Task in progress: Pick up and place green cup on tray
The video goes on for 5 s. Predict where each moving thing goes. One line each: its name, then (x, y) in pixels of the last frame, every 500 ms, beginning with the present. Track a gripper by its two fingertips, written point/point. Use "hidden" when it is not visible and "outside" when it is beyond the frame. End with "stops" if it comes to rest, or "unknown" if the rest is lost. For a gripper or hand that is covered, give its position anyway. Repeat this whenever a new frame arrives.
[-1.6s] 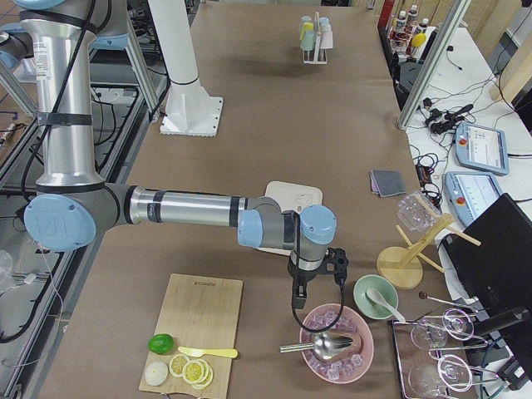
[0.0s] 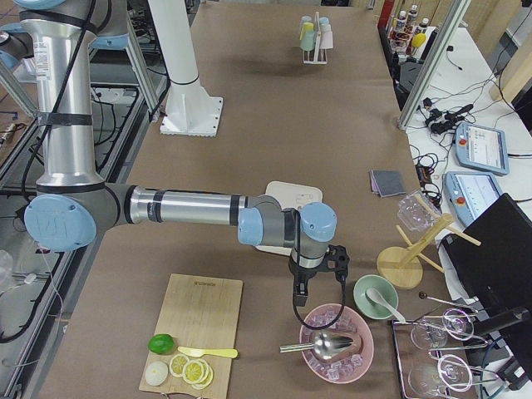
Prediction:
cream rectangular tray: (289, 219) (289, 219) (289, 219) (289, 219) (289, 219) (289, 219) (289, 219) (289, 219) (289, 216) (288, 209) (287, 202)
robot's left gripper: outside outside outside outside outside outside outside/(293, 6) outside/(296, 7) (309, 4)/(295, 14) (311, 13)/(295, 21) (315, 18)/(300, 22)
robot's right gripper: (298, 272)/(297, 301) (297, 273)/(297, 302) (299, 268)/(299, 297) (304, 258)/(305, 285) (301, 251)/(302, 276) (299, 237)/(299, 260) (292, 241)/(291, 264) (288, 245)/(287, 266) (287, 245)/(286, 264) (286, 251)/(286, 257) (285, 249)/(285, 250)

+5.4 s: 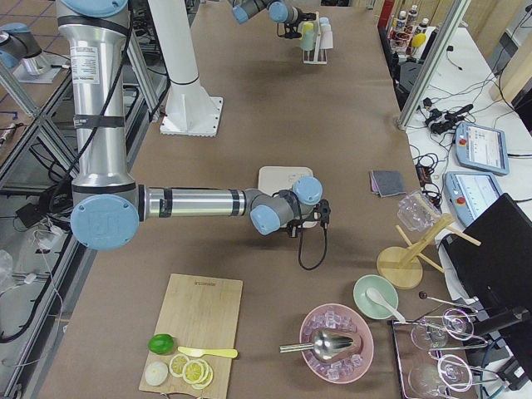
cream rectangular tray: (286, 197) (283, 161) (280, 125) (281, 116) stops
robot's left gripper: (313, 21)/(299, 22) (311, 31)/(298, 28) (311, 40)/(298, 35) (312, 44)/(299, 38) (314, 46)/(301, 41) (315, 47)/(303, 41) (316, 47)/(304, 41) stops
robot's right gripper: (289, 226)/(289, 227) (291, 171)/(291, 172) (283, 140)/(283, 141) (282, 136)/(282, 137) (283, 139)/(283, 140) (292, 139)/(289, 151) (294, 182)/(292, 203) (277, 242)/(278, 267) (271, 272)/(271, 302) stops

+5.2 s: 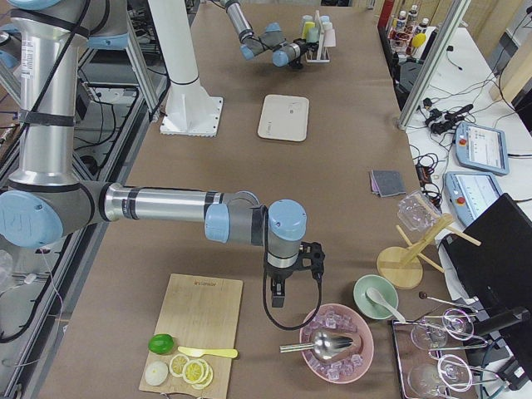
pale green cup: (313, 35) (313, 27) (314, 19) (315, 14) (319, 21) (320, 29) (312, 43) (305, 57) (297, 71) (296, 88) (292, 99)
robot's left gripper: (318, 45)/(309, 41) (319, 40)/(311, 38) (318, 32)/(309, 29) (321, 20)/(312, 18) (327, 22)/(316, 23) (331, 31)/(321, 35) (329, 45)/(319, 52) (320, 63)/(308, 71) (306, 76)/(292, 81) (303, 96)/(290, 99) (298, 106)/(286, 109)

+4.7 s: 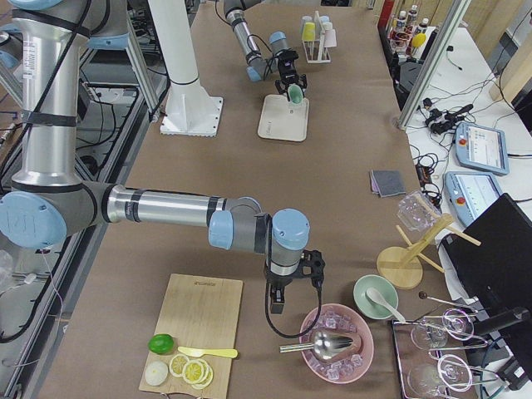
pale green cup: (295, 94) (290, 101) (288, 104) (288, 105) stops
robot's left gripper: (302, 100)/(290, 103) (297, 109)/(284, 111) (294, 112)/(282, 114) (295, 112)/(283, 115) (298, 111)/(286, 114) (300, 110)/(286, 114) (301, 108)/(284, 113) (300, 105)/(284, 110) (300, 102)/(284, 108) (305, 94)/(289, 102) (319, 73)/(304, 86)

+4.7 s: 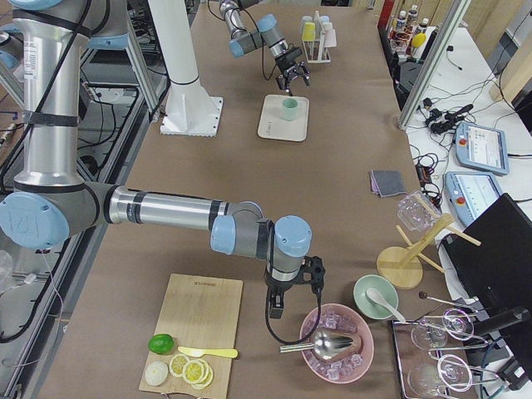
robot's left gripper: (308, 88)/(293, 98) (325, 66)/(311, 81) (338, 52)/(325, 67) (344, 39)/(330, 51) (342, 15)/(332, 23) (324, 1)/(317, 7) outside/(306, 1) outside/(293, 3) stops

